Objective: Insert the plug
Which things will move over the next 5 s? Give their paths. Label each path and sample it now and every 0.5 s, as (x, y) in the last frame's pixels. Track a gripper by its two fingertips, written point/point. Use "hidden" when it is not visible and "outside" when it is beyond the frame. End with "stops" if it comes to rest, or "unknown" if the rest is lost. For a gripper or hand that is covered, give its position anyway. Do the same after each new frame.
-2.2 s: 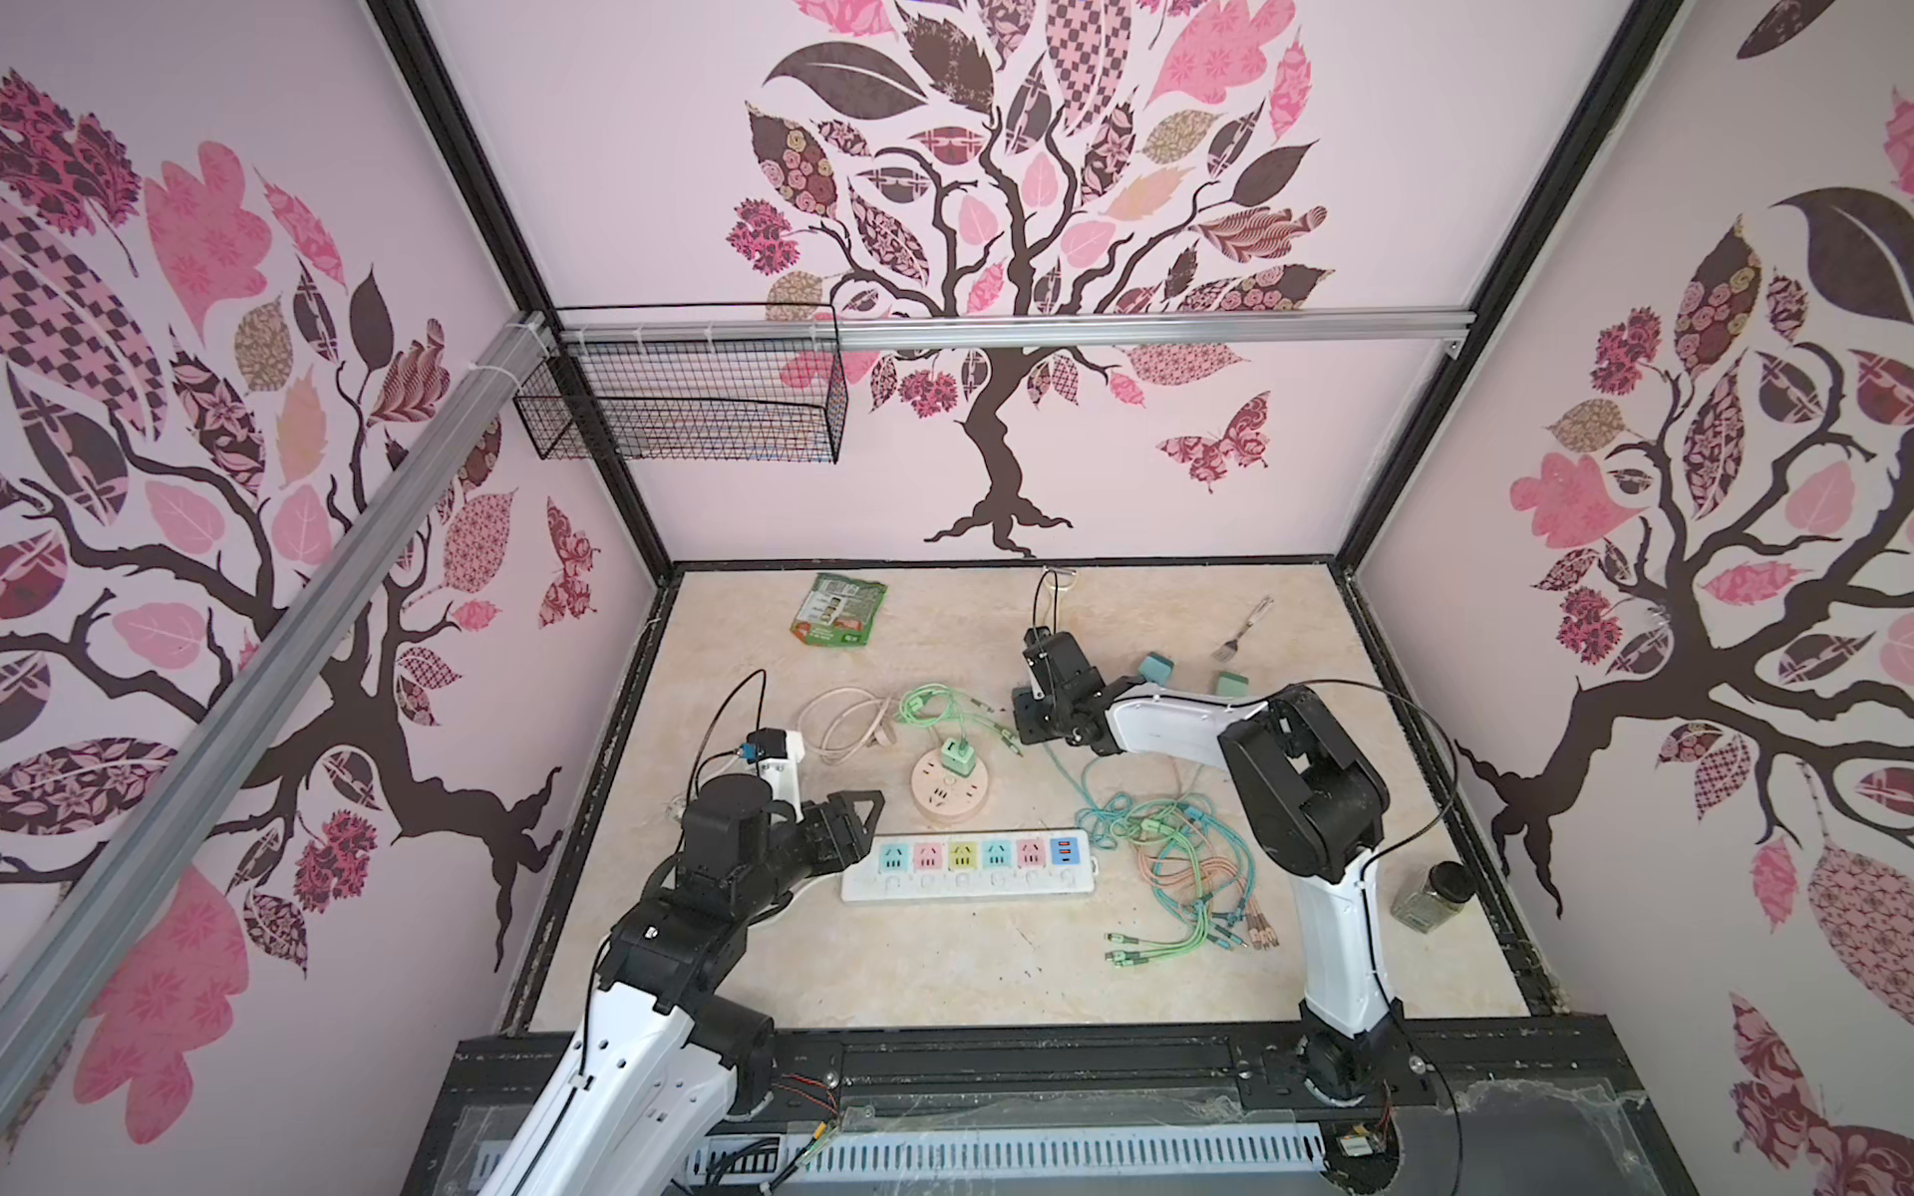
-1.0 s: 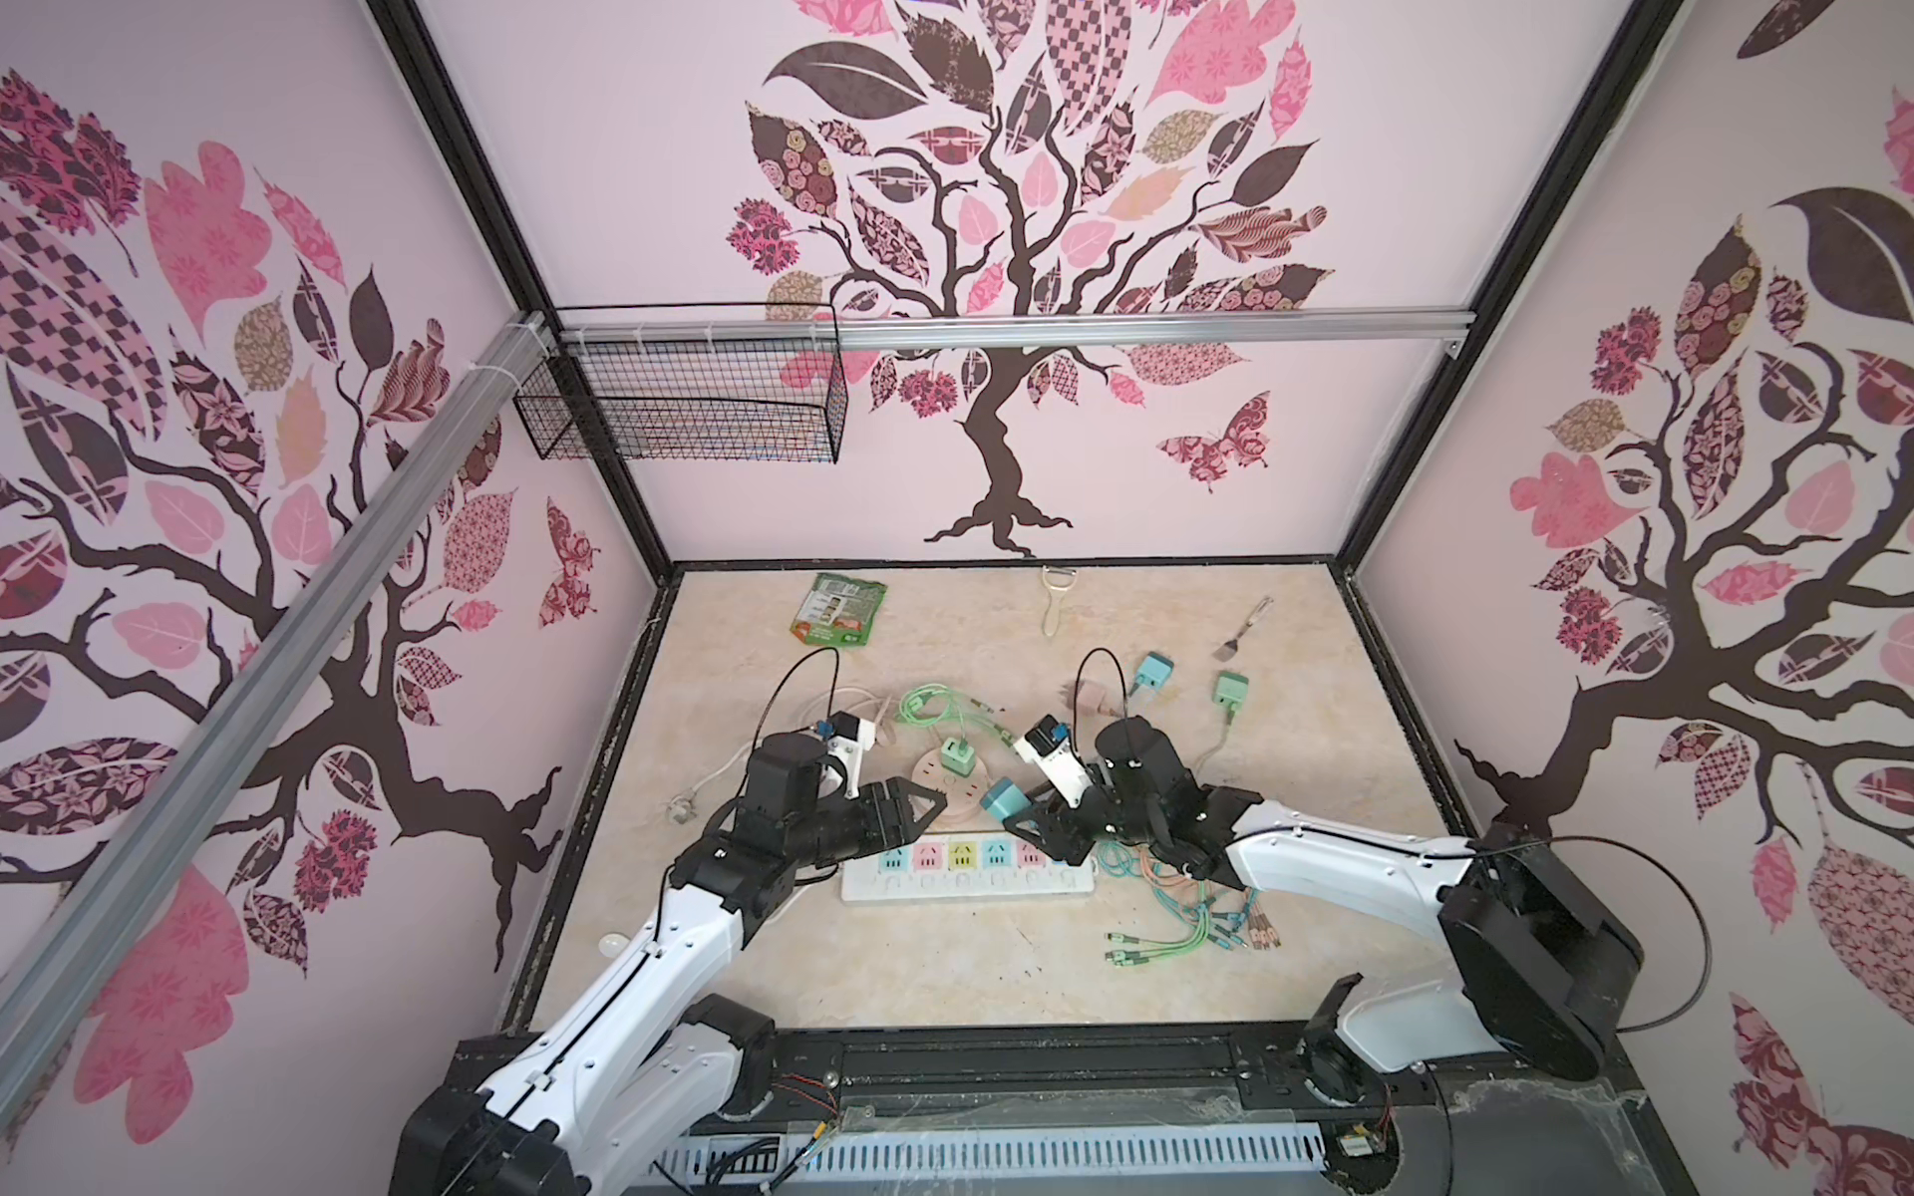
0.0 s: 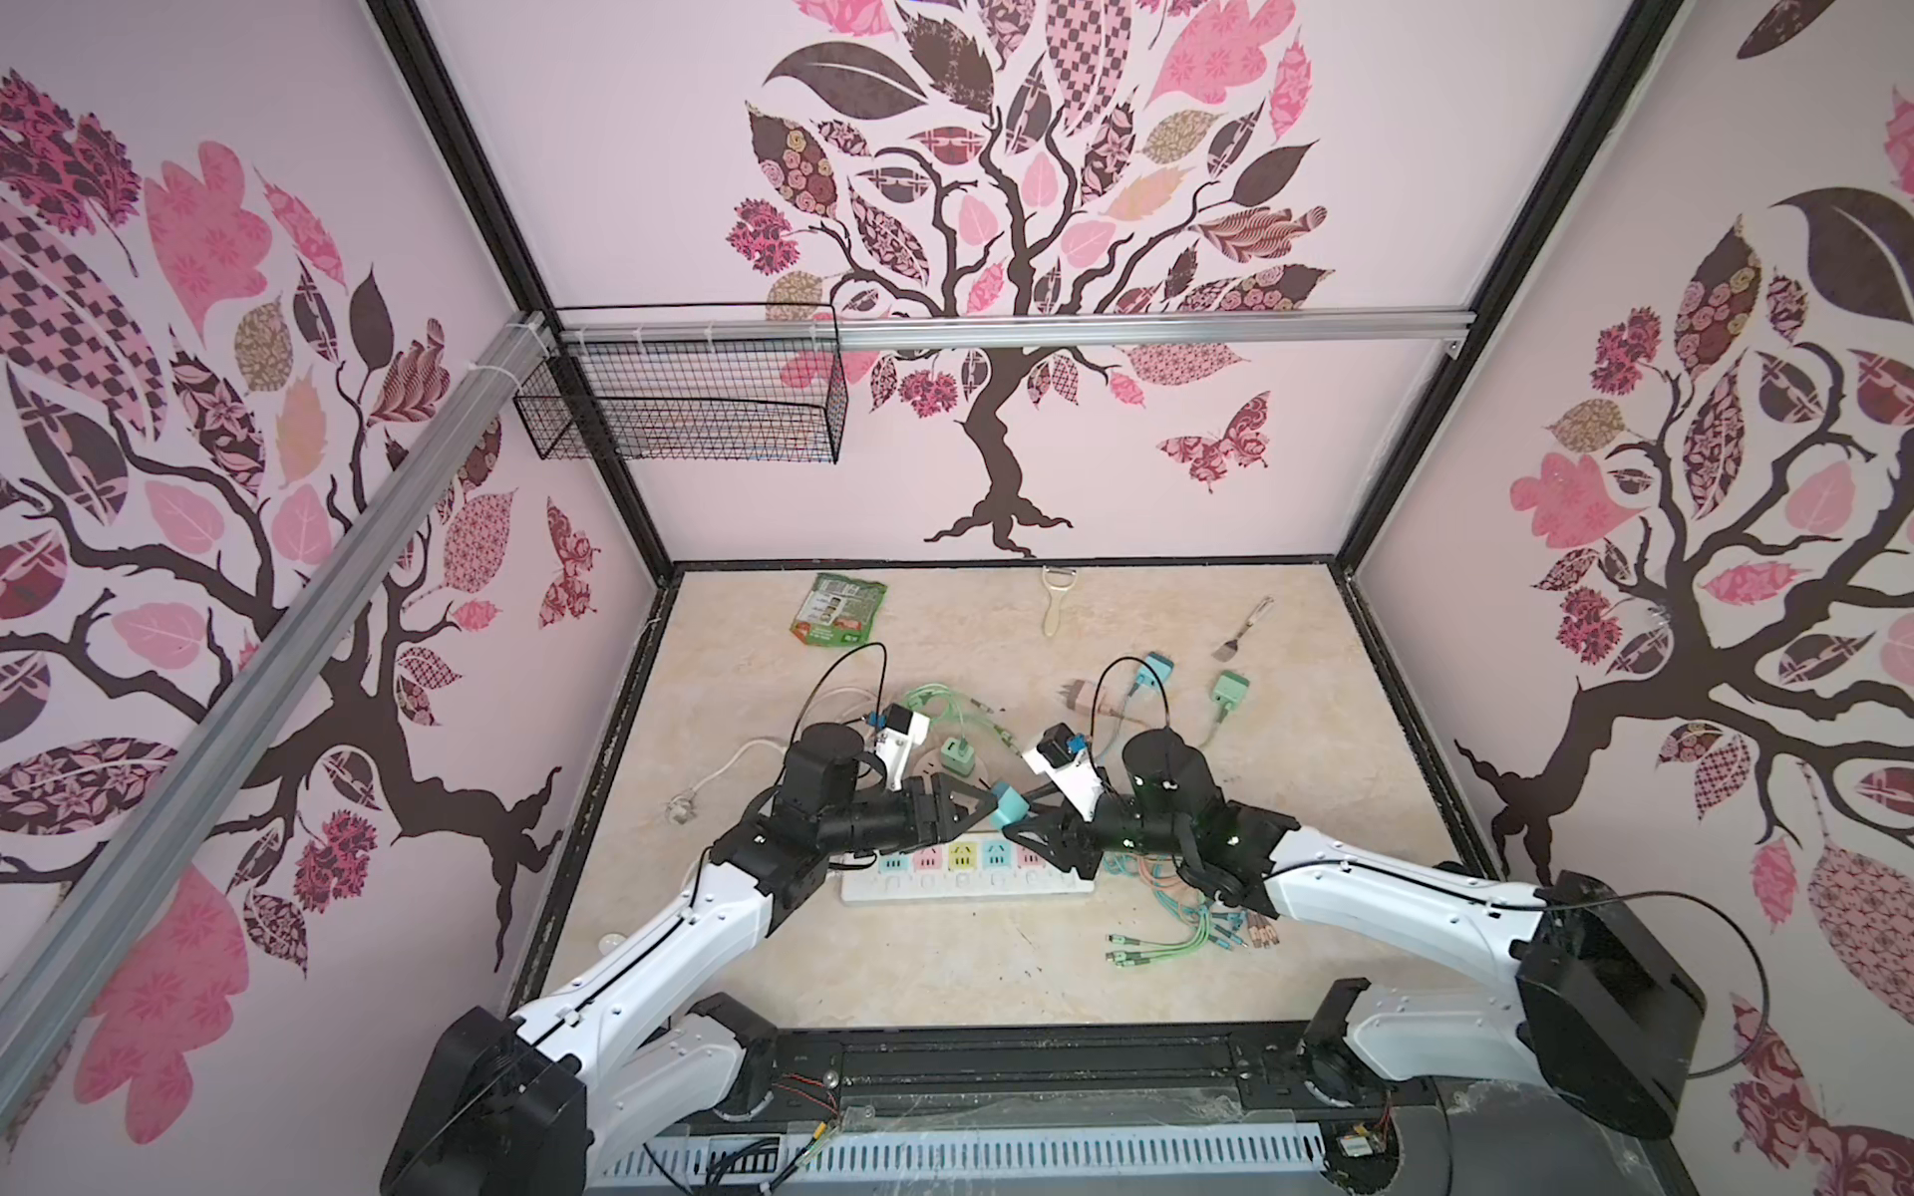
teal charger plug: (1011, 807) (1015, 803) (1022, 795) (1030, 785) (1076, 774) (1101, 754) stops
robot's left gripper: (968, 812)/(995, 802) (1000, 814)/(1018, 809) (1004, 814)/(1017, 810) (1012, 795)/(1025, 792) (1067, 780)/(1079, 783) (1096, 759)/(1105, 765) stops
robot's right gripper: (1004, 831)/(1018, 805) (1006, 831)/(1020, 804) (1011, 832)/(1026, 804) (1060, 842)/(1081, 809) (1076, 828)/(1081, 810) (1113, 794)/(1110, 777) (1122, 772)/(1115, 760) (1124, 774)/(1113, 758) stops

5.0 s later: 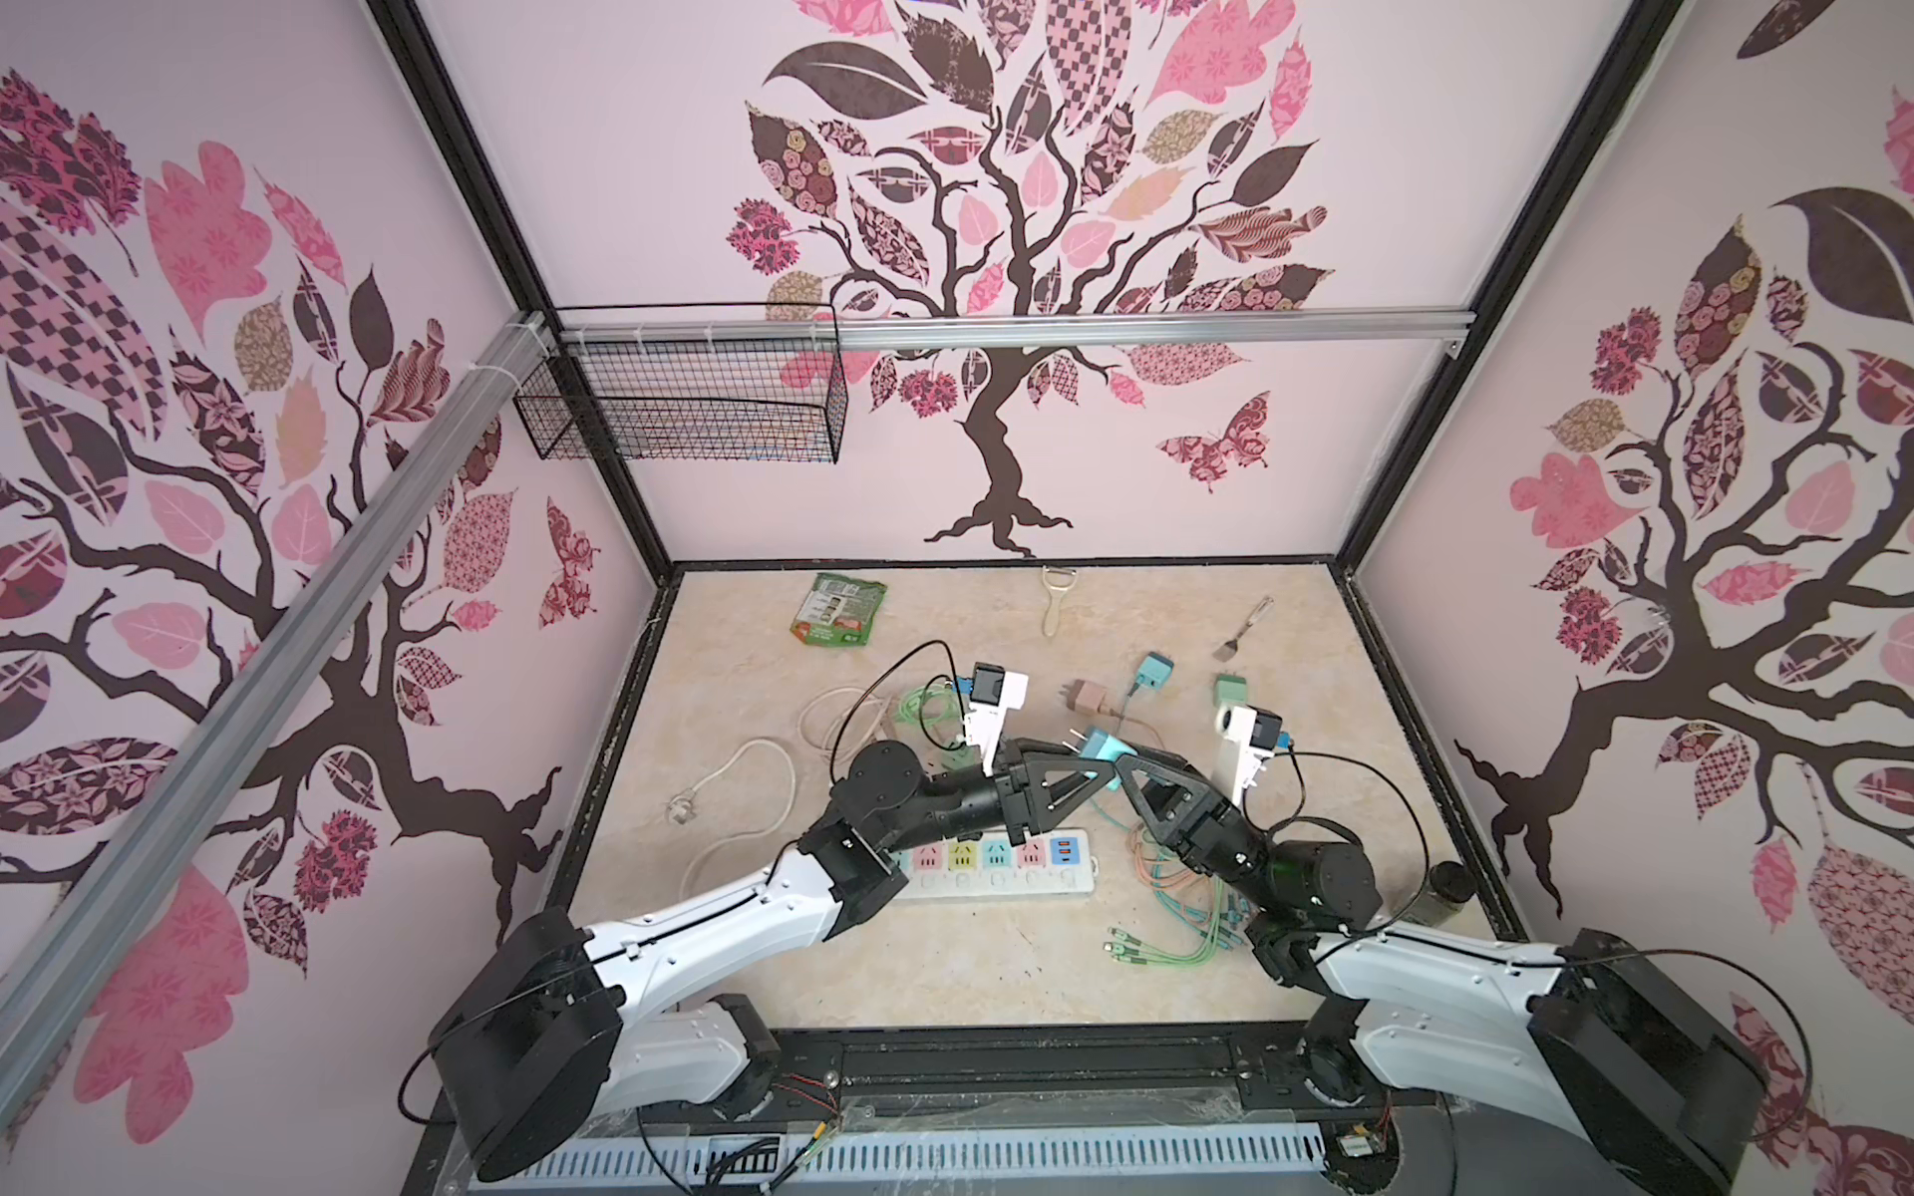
teal charger plug: (1106, 750) (1104, 745) (1096, 749) (1088, 754) (1085, 757) (1081, 759) (1076, 759) (1075, 757) stops
robot's left gripper: (1103, 759)/(1110, 768) (1099, 751)/(1106, 761) (1090, 753)/(1097, 764) (1086, 758)/(1091, 770) (1081, 760)/(1086, 774) (1080, 761)/(1084, 775) (1079, 760)/(1083, 774) (1078, 760)/(1083, 774) (1069, 763)/(1075, 777) (1060, 758)/(1068, 772) (1059, 751)/(1065, 764)
robot's right gripper: (1120, 759)/(1108, 745) (1107, 754)/(1098, 738) (1086, 774)/(1079, 754) (1096, 772)/(1087, 752) (1093, 771)/(1084, 752) (1108, 768)/(1095, 745) (1103, 756)/(1091, 737) (1093, 756)/(1083, 739) (1092, 785)/(1078, 753) (1097, 807)/(1087, 774) (1090, 777)/(1083, 758)

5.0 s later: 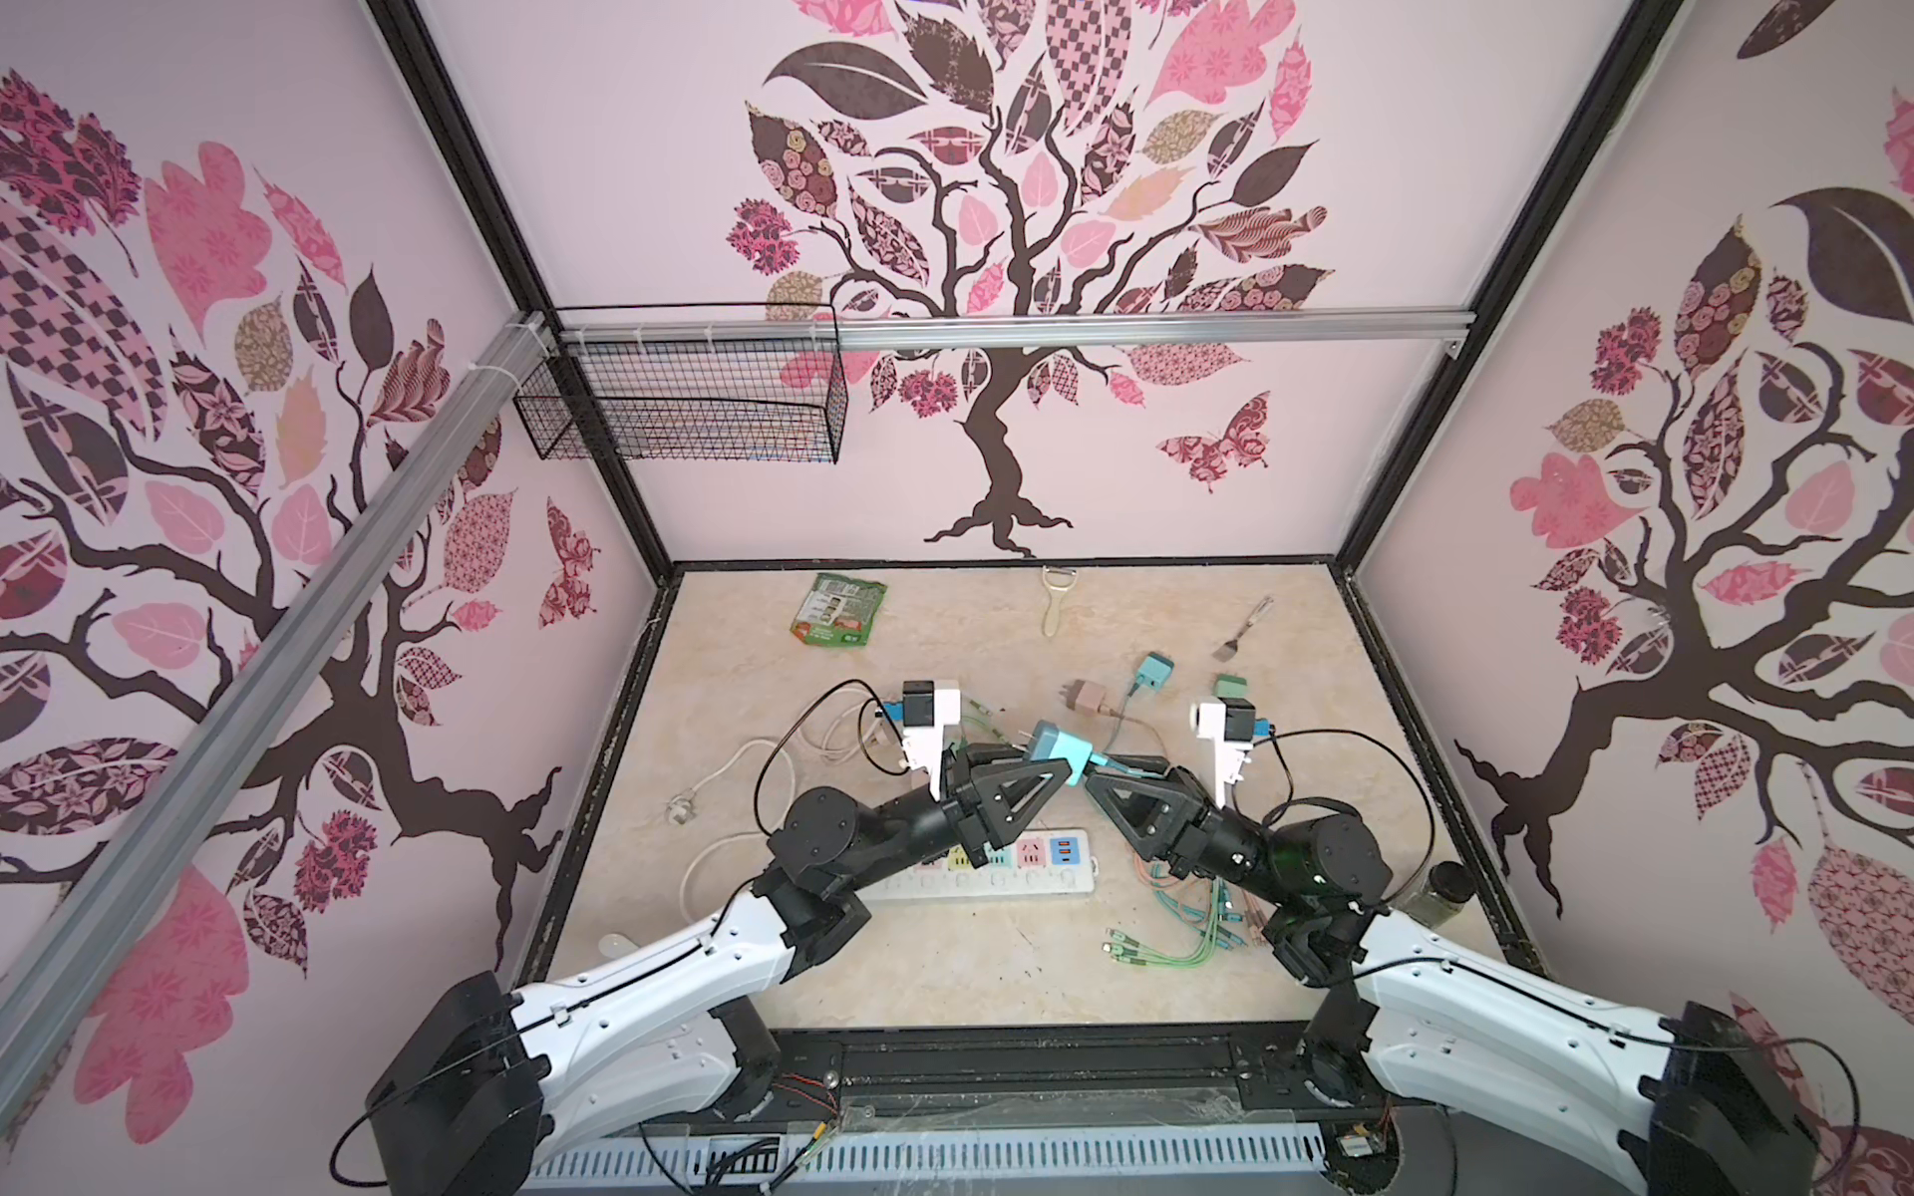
teal charger plug: (1062, 750) (1047, 736) (1044, 733) (1041, 739) (1026, 733) (1017, 726) stops
robot's left gripper: (1059, 751)/(1065, 764) (1046, 737)/(1051, 748) (1042, 732)/(1047, 742) (1038, 736)/(1043, 747) (1028, 734)/(1034, 744) (1021, 730)/(1029, 740) stops
robot's right gripper: (1090, 777)/(1083, 758) (1086, 798)/(1075, 763) (1080, 806)/(1070, 774) (1078, 812)/(1066, 780) (1045, 818)/(1030, 786) (1069, 849)/(1050, 813) (1052, 777)/(1046, 760) (1058, 756)/(1051, 741) (1048, 738)/(1042, 723) (1040, 730)/(1035, 713) (1035, 724)/(1032, 710)

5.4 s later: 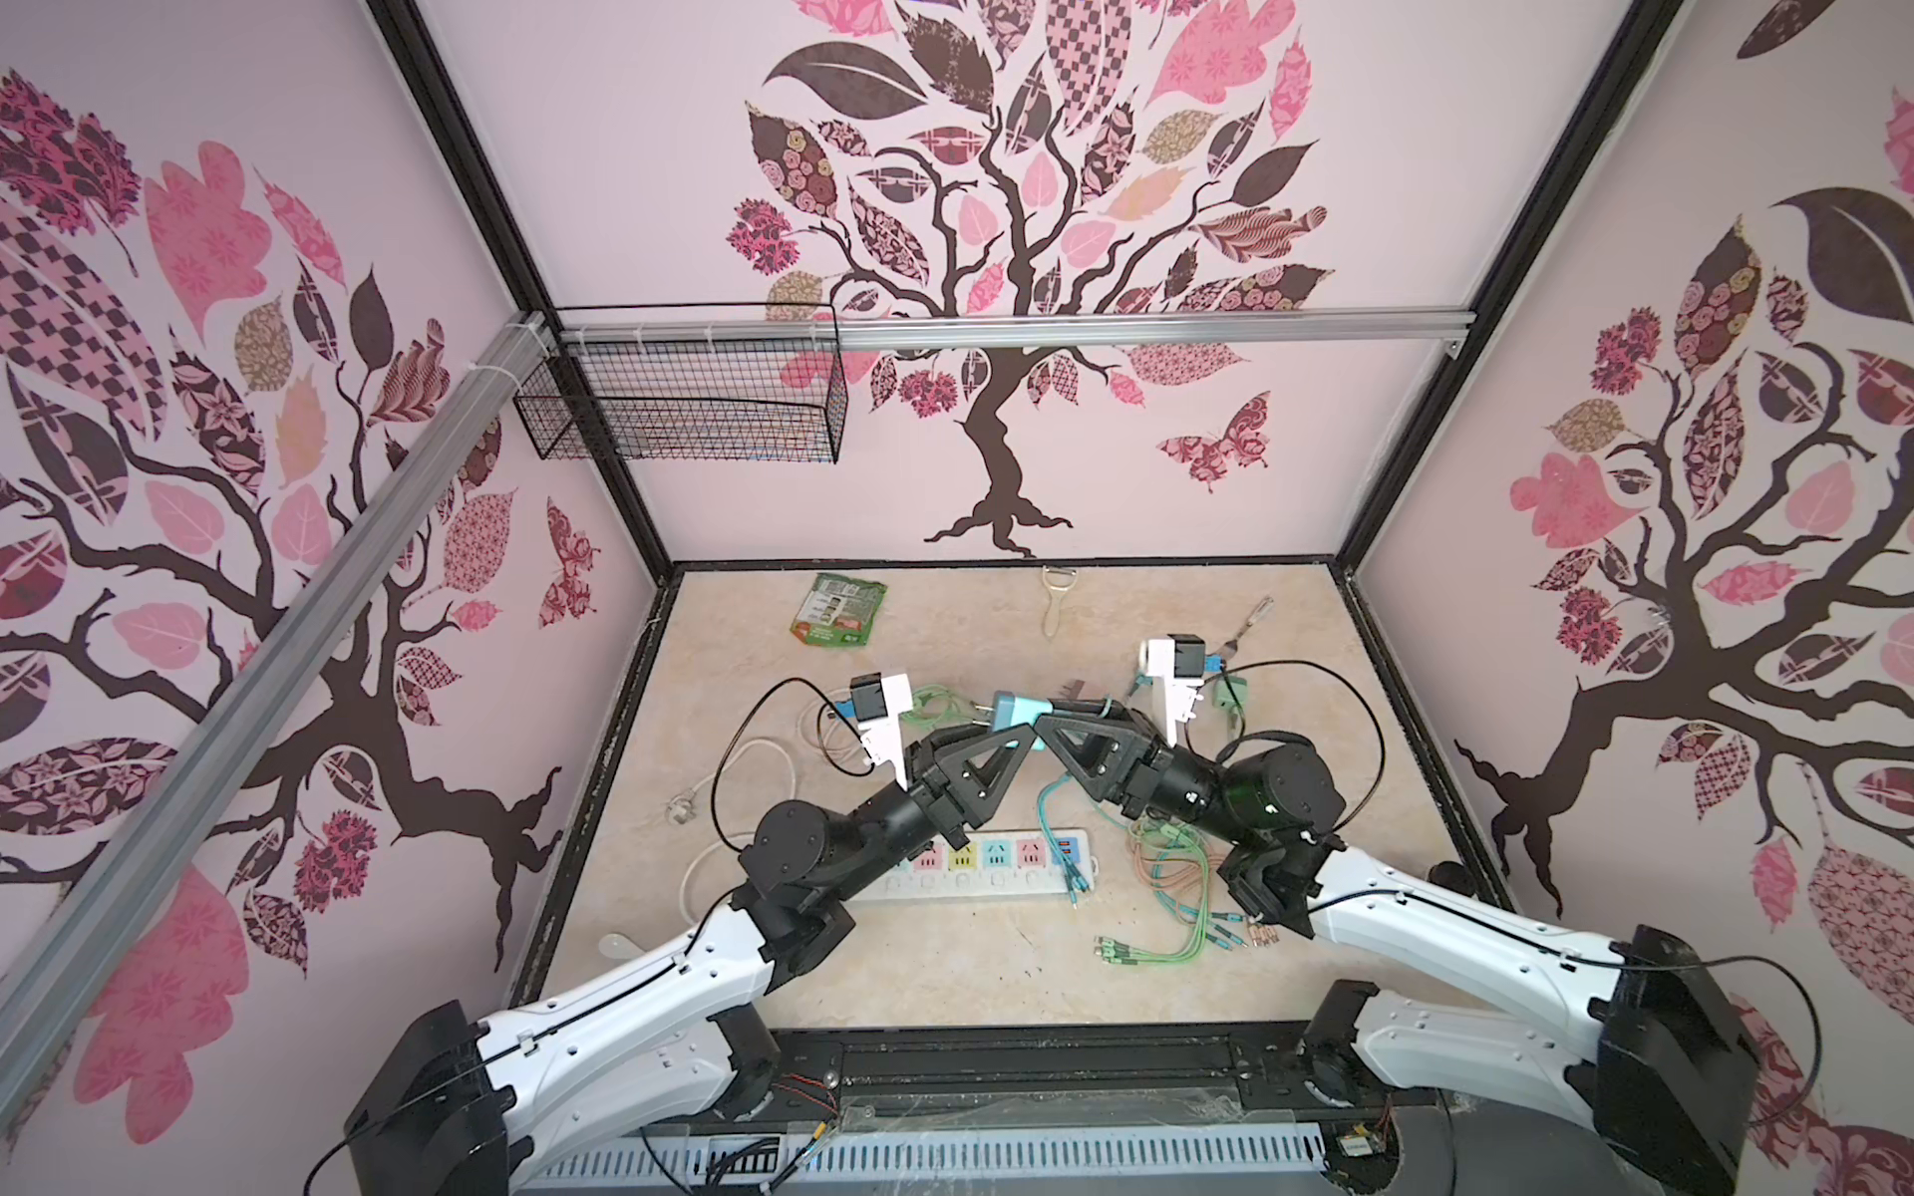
teal charger plug: (1020, 718) (1023, 721) (1027, 721) (1024, 711) (1011, 716) (984, 771) (962, 794) (952, 789) (945, 786) hidden hidden
robot's left gripper: (1026, 722)/(1031, 732) (1029, 725)/(1034, 736) (988, 735)/(1001, 756) (896, 781)/(931, 786) (841, 791)/(875, 780) (865, 785)/(894, 775) (890, 790)/(913, 782) (897, 797)/(916, 791) (902, 786)/(919, 781) stops
robot's right gripper: (1037, 721)/(1032, 707) (1037, 718)/(1033, 707) (1044, 726)/(1043, 714) (1033, 701)/(1044, 687) (1003, 717)/(1017, 703) (969, 782)/(981, 768) (955, 791)/(967, 777) (941, 779)/(953, 766) stops

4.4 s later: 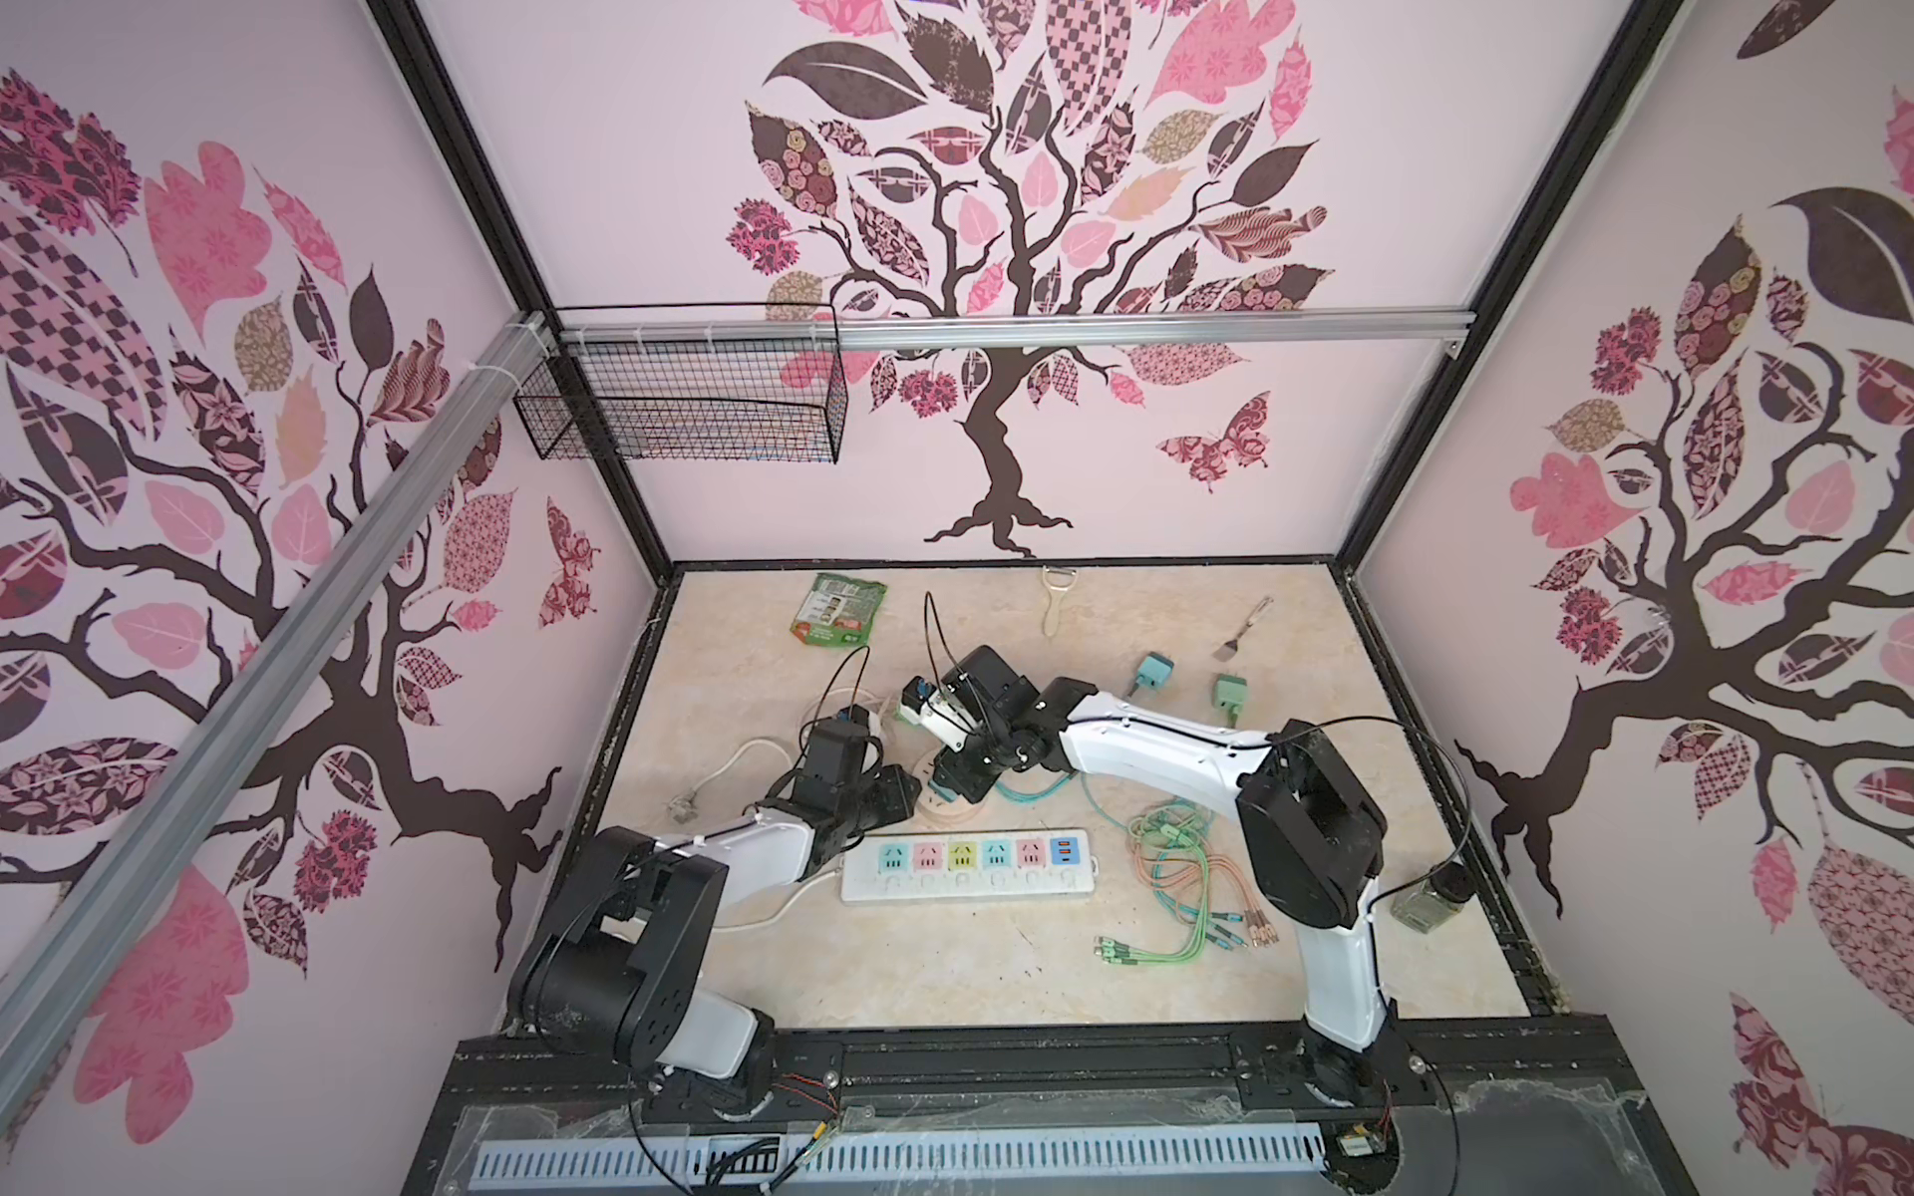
robot's left gripper: (905, 788)/(919, 783) (907, 782)/(919, 778) (908, 780)/(918, 776) (905, 780)/(914, 776) (904, 780)/(914, 777) (894, 775)/(906, 770) (863, 782)/(884, 772) (854, 792)/(878, 781) (846, 793)/(878, 779) stops
robot's right gripper: (937, 780)/(949, 765) (933, 780)/(944, 765) (929, 781)/(940, 764) (928, 782)/(938, 765) (929, 787)/(940, 771) (927, 788)/(938, 772) (927, 794)/(942, 774) (933, 822)/(960, 786) (988, 821)/(1022, 781) (1085, 740)/(1134, 720) (1102, 722)/(1150, 710)

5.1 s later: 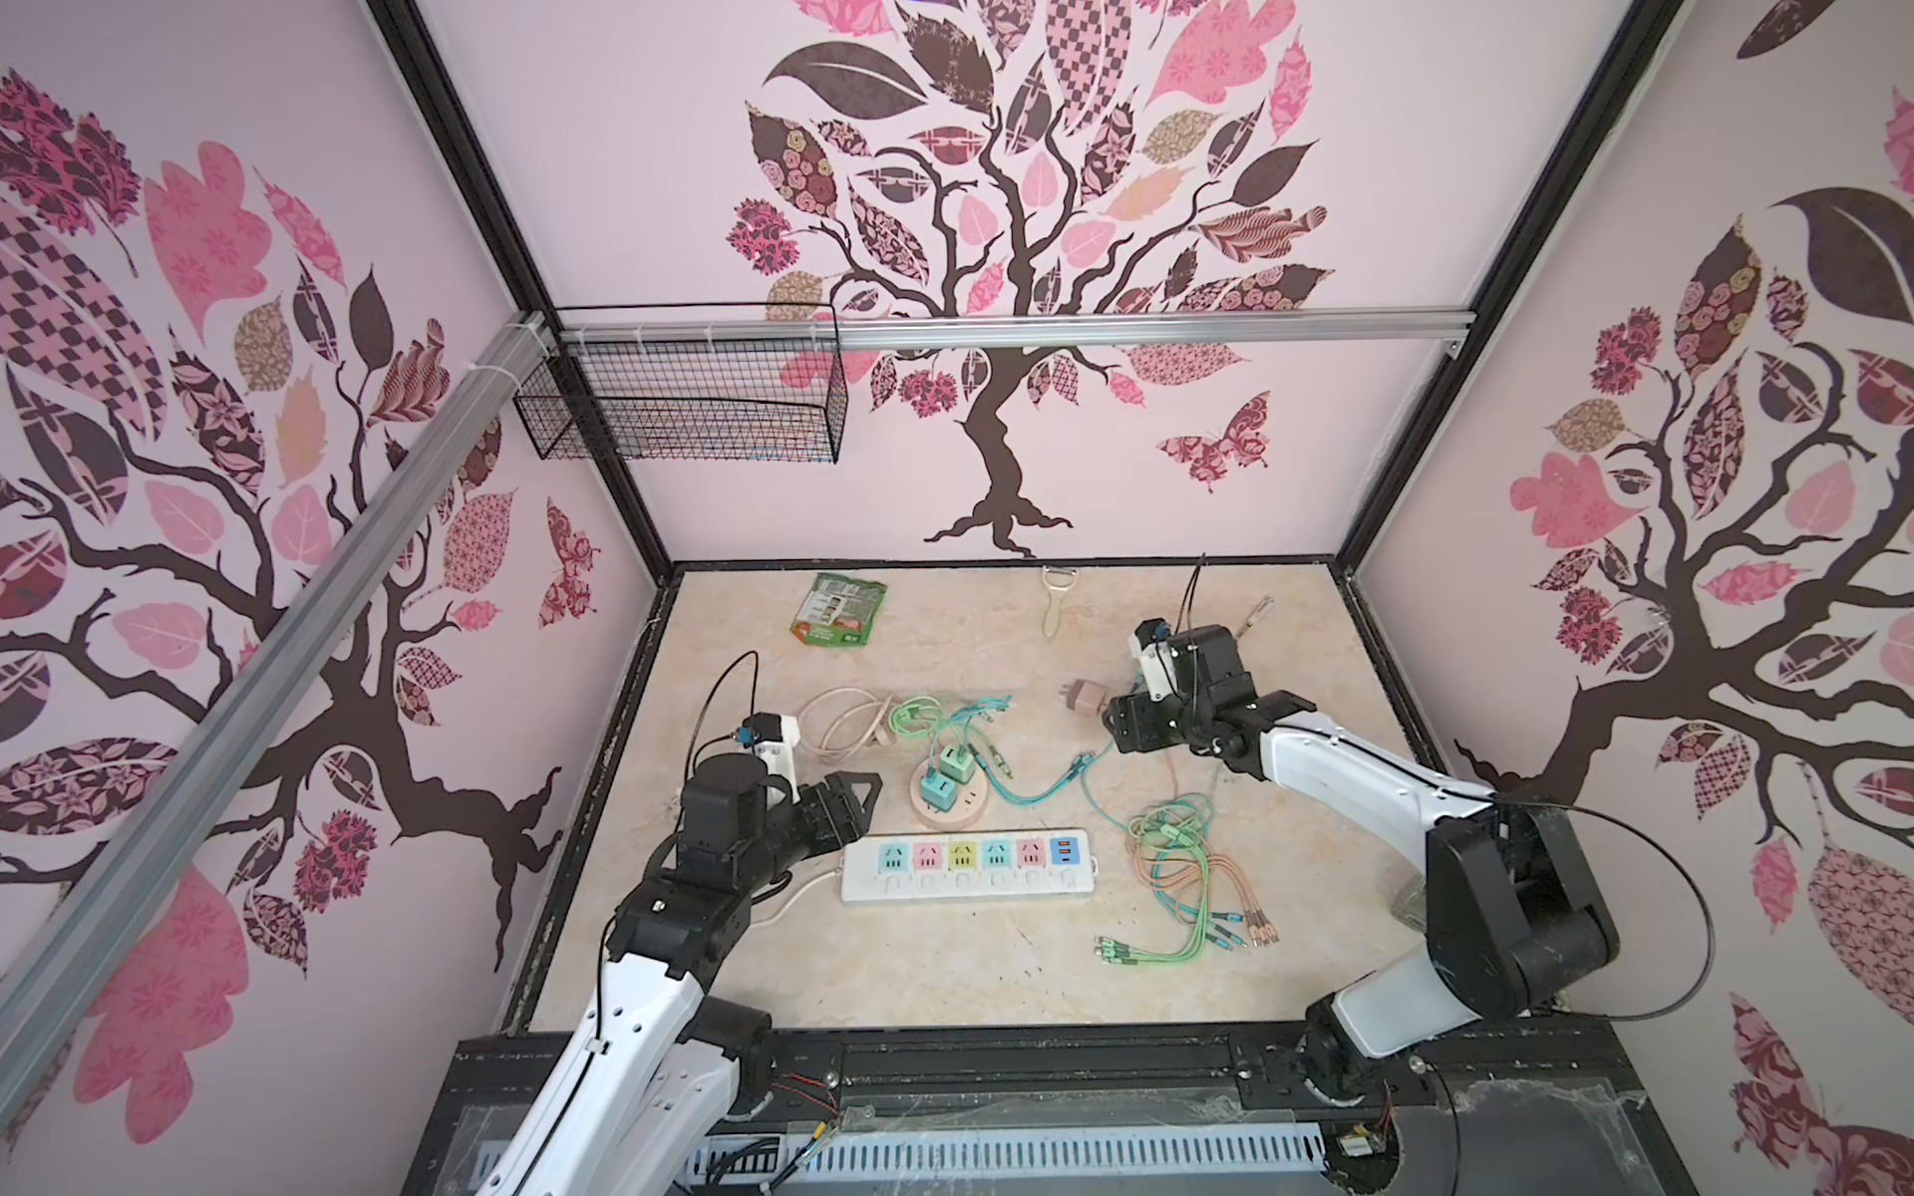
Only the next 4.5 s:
pink charger plug: (1083, 697) (1083, 697) (1083, 697) (1083, 697) (1083, 694) (1088, 680) (1094, 651) (1092, 667) (1080, 706) (1060, 746)
robot's left gripper: (835, 795)/(879, 781) (831, 800)/(876, 788) (828, 806)/(873, 795) (827, 805)/(872, 795) (826, 804)/(872, 794) (836, 801)/(880, 792) (870, 788)/(905, 778) (916, 778)/(942, 770) (968, 775)/(993, 771) (1010, 778)/(1038, 779)
robot's right gripper: (1104, 719)/(1152, 708) (1089, 707)/(1130, 687) (1086, 710)/(1121, 687) (1081, 706)/(1110, 686) (1083, 706)/(1104, 692) (1088, 714)/(1109, 703) (1094, 662)/(1117, 650) (1084, 690)/(1106, 670) (1077, 741)/(1097, 716) (1054, 782)/(1071, 752)

